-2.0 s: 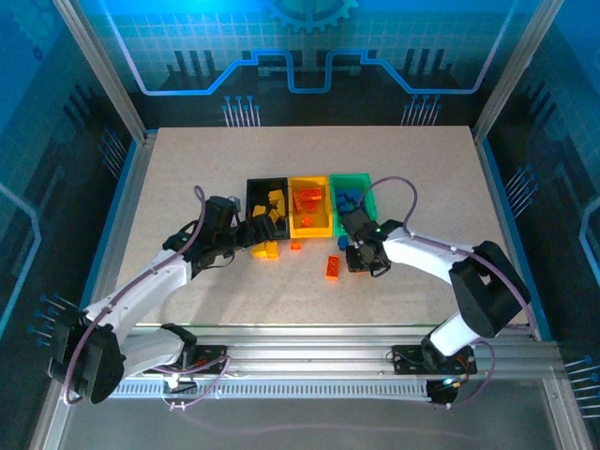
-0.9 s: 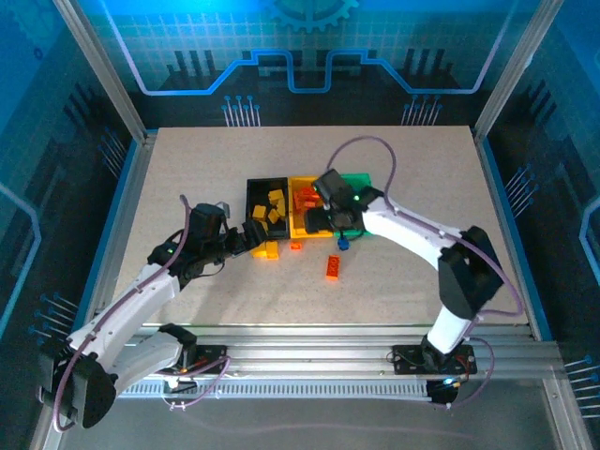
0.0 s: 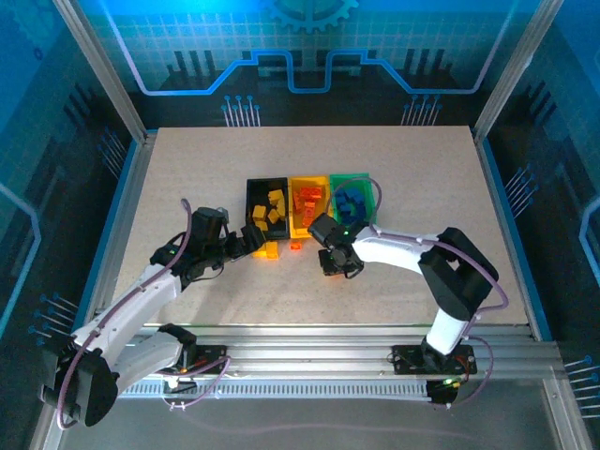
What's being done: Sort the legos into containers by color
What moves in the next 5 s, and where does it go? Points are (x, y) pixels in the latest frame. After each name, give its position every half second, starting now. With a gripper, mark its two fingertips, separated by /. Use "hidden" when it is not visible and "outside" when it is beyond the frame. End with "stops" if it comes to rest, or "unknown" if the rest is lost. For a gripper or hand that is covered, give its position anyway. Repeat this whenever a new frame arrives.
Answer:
long orange lego brick: (335, 264) hidden (301, 216) stops
yellow lego brick: (259, 249) (259, 249) (259, 249) (259, 249) (259, 249) hidden hidden hidden (247, 254) hidden hidden
robot's left gripper: (232, 251)/(259, 238) (232, 253)/(259, 240) (232, 253)/(259, 240) (234, 255)/(261, 241) (234, 255)/(261, 241) (236, 256)/(262, 242) (238, 257)/(263, 246) (243, 254)/(265, 246) (219, 265)/(243, 255) (231, 260)/(253, 250) (232, 258)/(242, 253)
robot's right gripper: (331, 267)/(340, 265) (300, 206)/(310, 204) (299, 202)/(322, 198) (334, 251)/(355, 248) (339, 248)/(348, 247) (344, 212)/(351, 211) (336, 198)/(359, 198) (333, 204)/(356, 203) (335, 200)/(358, 199) (337, 203)/(359, 203) (339, 202)/(361, 202)

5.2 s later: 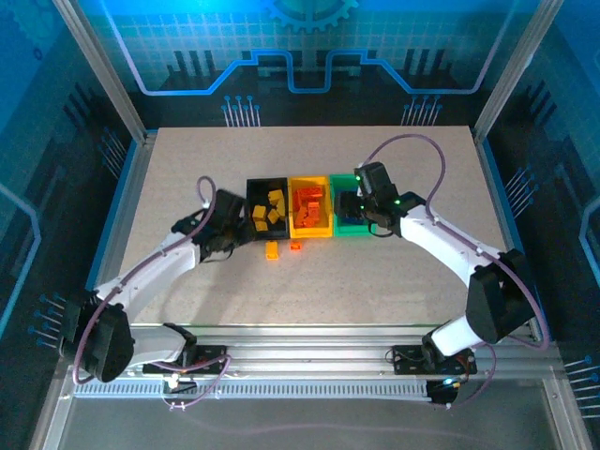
yellow lego brick: (272, 250) (272, 250) (272, 250) hidden hidden hidden hidden hidden hidden (269, 208) (269, 208)
robot's left gripper: (238, 236)/(247, 232) (263, 199)/(279, 194) (258, 219)/(285, 214) (260, 256)/(283, 255) (263, 253)/(273, 253) (265, 204)/(275, 202) (260, 207)/(284, 198) (250, 194)/(278, 180) (239, 221)/(268, 208) (234, 225)/(263, 211) (226, 224)/(256, 210)
robot's right gripper: (341, 203)/(363, 204) (344, 206)/(367, 208) (348, 205)/(371, 207) (347, 206)/(370, 208) (349, 204)/(372, 207) (343, 226)/(366, 227) (314, 262)/(337, 254) (288, 253)/(311, 246) (291, 248)/(302, 245) (306, 247)/(316, 244) (307, 204)/(322, 203)

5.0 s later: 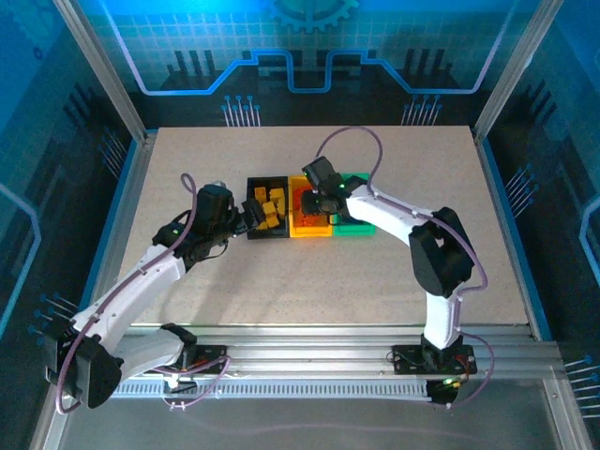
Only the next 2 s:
robot's left gripper: (226, 224)/(256, 210) (207, 214)/(239, 200) (179, 213)/(211, 205) (189, 207)/(221, 204) (188, 213)/(220, 210)
robot's right gripper: (308, 204)/(322, 203) (324, 183)/(356, 183) (381, 186)/(413, 197) (407, 201)/(442, 206) (395, 214)/(427, 213)

